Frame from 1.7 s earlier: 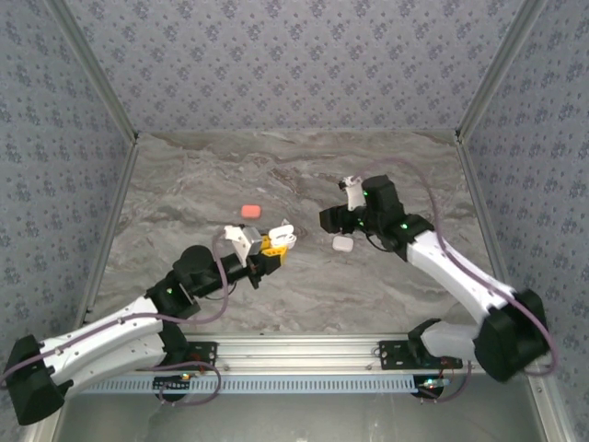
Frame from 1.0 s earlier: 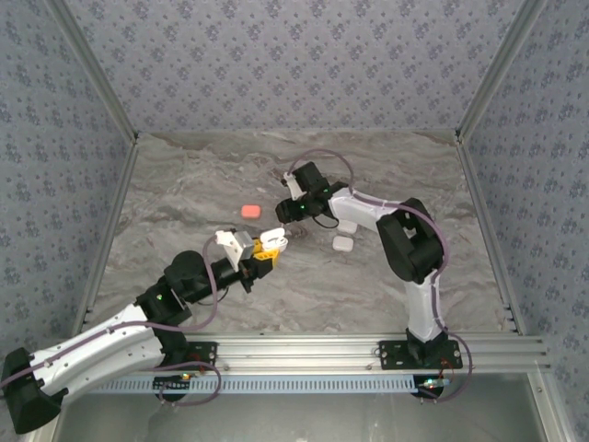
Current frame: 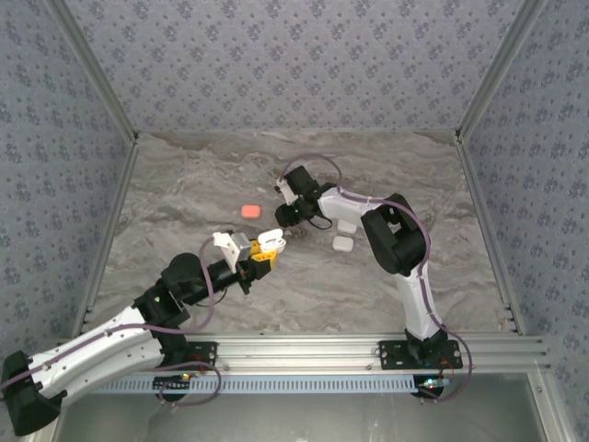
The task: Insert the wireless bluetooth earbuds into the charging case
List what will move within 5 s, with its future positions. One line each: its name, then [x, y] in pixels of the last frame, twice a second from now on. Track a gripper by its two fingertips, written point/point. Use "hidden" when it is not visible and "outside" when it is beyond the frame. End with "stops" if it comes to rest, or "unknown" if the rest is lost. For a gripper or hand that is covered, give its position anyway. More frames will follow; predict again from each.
white charging case: [271, 242] [271, 242] [279, 243] [292, 246] [298, 246] stops
white earbud: hidden hidden hidden [318, 215] [306, 232] [297, 242] hidden hidden hidden hidden hidden
robot's left gripper: [272, 246]/[276, 251] [272, 246]/[276, 251] [278, 247]/[281, 252] [292, 251]/[295, 256] [303, 252]/[305, 257] stops
robot's right gripper: [281, 220]/[289, 216] [282, 221]/[287, 219] [299, 212]/[304, 209] [321, 204]/[326, 200] [304, 237]/[307, 230] [296, 244]/[299, 238] [294, 249]/[297, 241] [297, 247]/[308, 220] [300, 240]/[315, 221] [297, 256]/[305, 237] [301, 266]/[311, 243]

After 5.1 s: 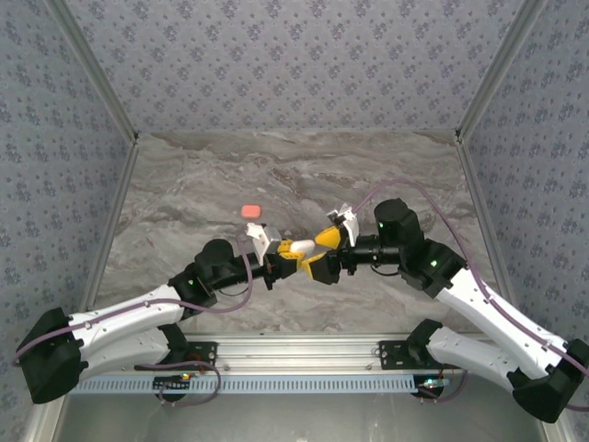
white charging case: [302, 247] [294, 232] [300, 238] [304, 243] stops
robot's left gripper: [301, 249]/[304, 254] [293, 235]/[298, 237] [302, 243]/[306, 243] [301, 244]/[309, 243] [288, 235]/[308, 235] [249, 214]/[279, 217] [207, 223]/[240, 222] [184, 227]/[217, 222] [162, 225]/[195, 219] [173, 216]/[205, 216] [169, 210]/[200, 209]
robot's right gripper: [303, 263]/[317, 241] [342, 238]/[371, 225] [346, 247]/[376, 237] [350, 253]/[381, 244] [368, 245]/[402, 237] [400, 236]/[437, 239] [404, 235]/[437, 242] [390, 214]/[422, 215] [386, 210]/[419, 209] stops

